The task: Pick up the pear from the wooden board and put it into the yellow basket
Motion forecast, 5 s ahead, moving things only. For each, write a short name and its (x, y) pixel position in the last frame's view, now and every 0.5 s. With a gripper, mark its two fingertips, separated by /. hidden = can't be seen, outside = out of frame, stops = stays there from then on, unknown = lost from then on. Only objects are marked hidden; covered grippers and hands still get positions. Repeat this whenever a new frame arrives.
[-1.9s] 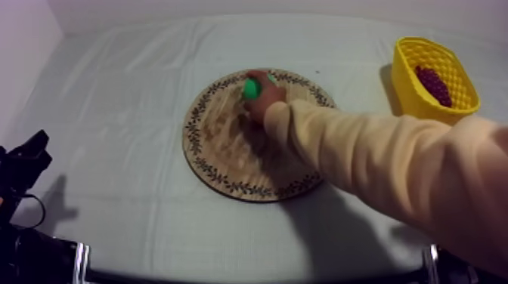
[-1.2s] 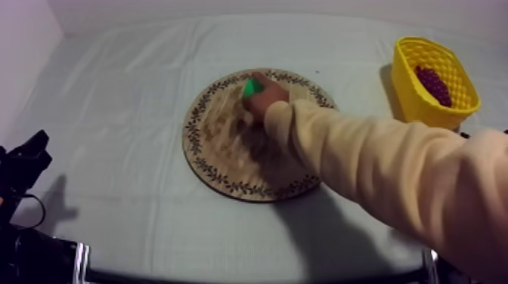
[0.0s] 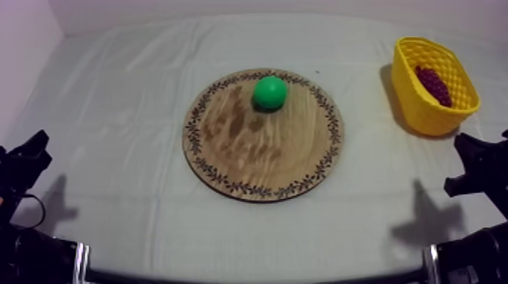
robot's right gripper: (461, 141)/(462, 141) (461, 141)/(462, 141) (461, 141)/(462, 141) (461, 141)/(462, 141) (461, 141)/(462, 141) (462, 141)/(462, 141) (466, 135)/(466, 134) (484, 79)/(484, 79) outside outside outside

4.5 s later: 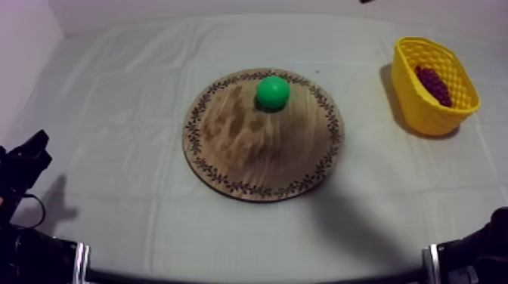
green ball-shaped pear: (273, 93) (273, 93) (272, 93) (272, 93) (272, 93) (272, 93) (272, 93) (272, 93) (277, 85) (284, 75) (302, 59)
robot's right gripper: outside outside outside (281, 0)/outside (282, 19)/(285, 18) (258, 41)/(309, 23) (259, 70)/(313, 50) (256, 89)/(304, 71) (251, 98)/(293, 80) (262, 92)/(292, 81) (281, 63)/(315, 50)

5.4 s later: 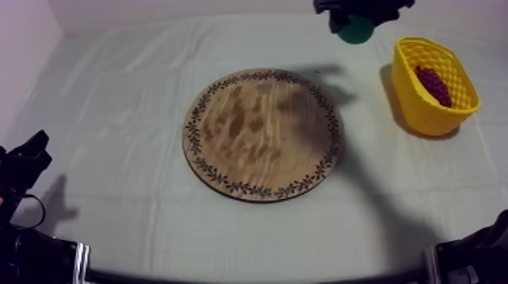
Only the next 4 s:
green ball-shaped pear: (356, 27) (424, 25) (454, 56) (435, 82) (427, 95) stops
robot's right gripper: (334, 31)/(369, 20) (405, 25)/(437, 18) (443, 52)/(472, 50) (419, 73)/(453, 70) (431, 63)/(454, 61) (459, 78)/(460, 78) (473, 109)/(474, 108) (467, 140)/(468, 140) (465, 140)/(466, 140)

